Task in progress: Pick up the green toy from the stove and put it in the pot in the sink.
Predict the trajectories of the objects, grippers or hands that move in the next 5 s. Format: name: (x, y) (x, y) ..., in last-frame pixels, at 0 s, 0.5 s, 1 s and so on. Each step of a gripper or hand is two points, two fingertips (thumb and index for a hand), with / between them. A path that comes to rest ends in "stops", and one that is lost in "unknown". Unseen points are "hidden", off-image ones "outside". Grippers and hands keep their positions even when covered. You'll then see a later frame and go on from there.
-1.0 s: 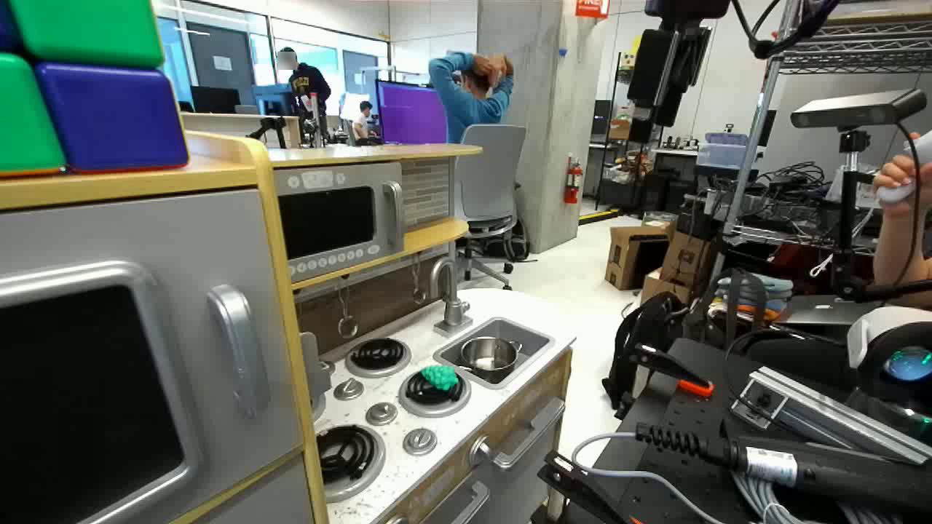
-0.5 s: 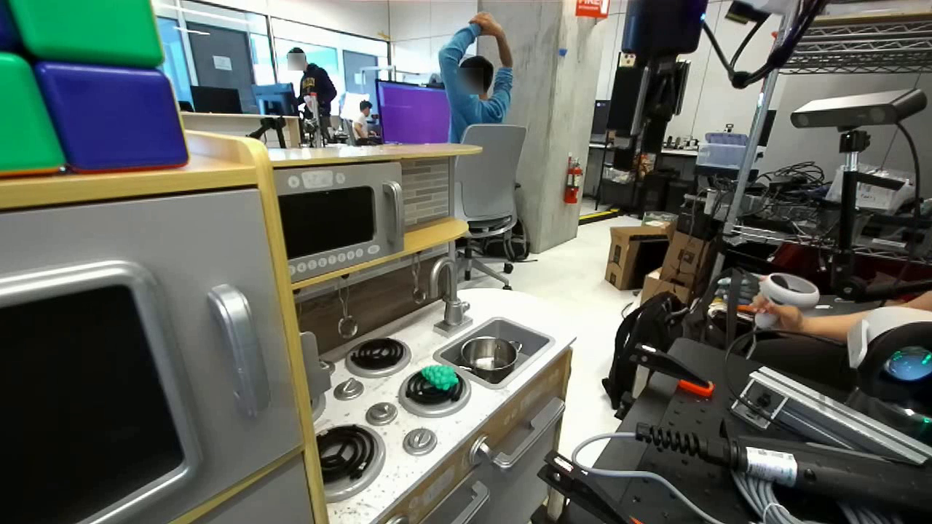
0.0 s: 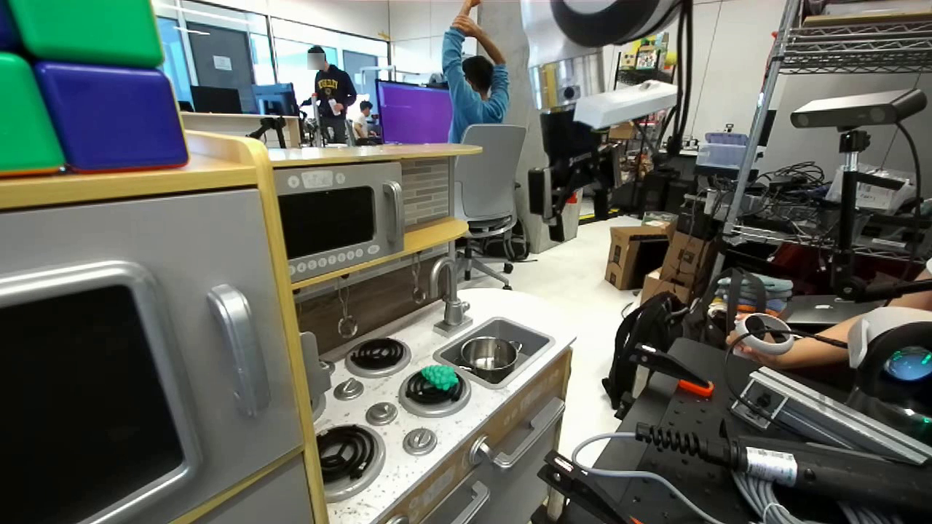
operator's hand: (751, 329)/(730, 339) (830, 267)/(807, 275) (908, 205)/(884, 211) (898, 187)/(874, 193) (849, 224)/(827, 229) (794, 273)/(774, 276) (814, 270)/(795, 272) (829, 269)/(809, 271) (827, 286)/(805, 288) (820, 307)/(797, 310) (829, 295)/(808, 302)
gripper: (602, 218)/(562, 238) (566, 242)/(526, 263) (541, 263)/(496, 272) (516, 262)/(472, 267) (522, 278)/(486, 294) (476, 290)/(452, 318) (457, 296)/(438, 327) (450, 335)/(422, 362) (453, 340)/(421, 364) (453, 351)/(422, 376) (445, 365)/(423, 383)

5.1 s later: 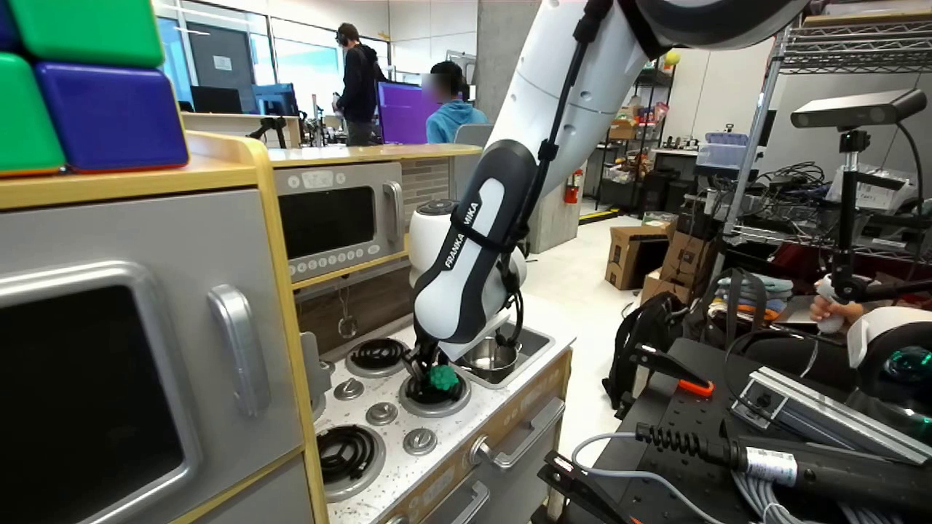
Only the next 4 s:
green toy: (441, 377) (469, 360) (496, 342) (510, 330) (497, 329) (495, 337) (486, 364) stops
operator's hand: (833, 290)/(813, 298) (829, 295)/(808, 303) (825, 299)/(804, 307) (817, 310)/(795, 317) (800, 333)/(778, 339) (811, 327)/(788, 330) (877, 256)/(856, 258) (929, 177)/(913, 192) (926, 166)/(907, 182)
gripper: (443, 368)/(425, 382) (458, 357)/(446, 364) (513, 335)/(502, 339) (509, 322)/(497, 326) (499, 324)/(487, 328) (500, 325)/(489, 331) (488, 330)/(461, 348) (476, 330)/(448, 358) (466, 323)/(441, 352)

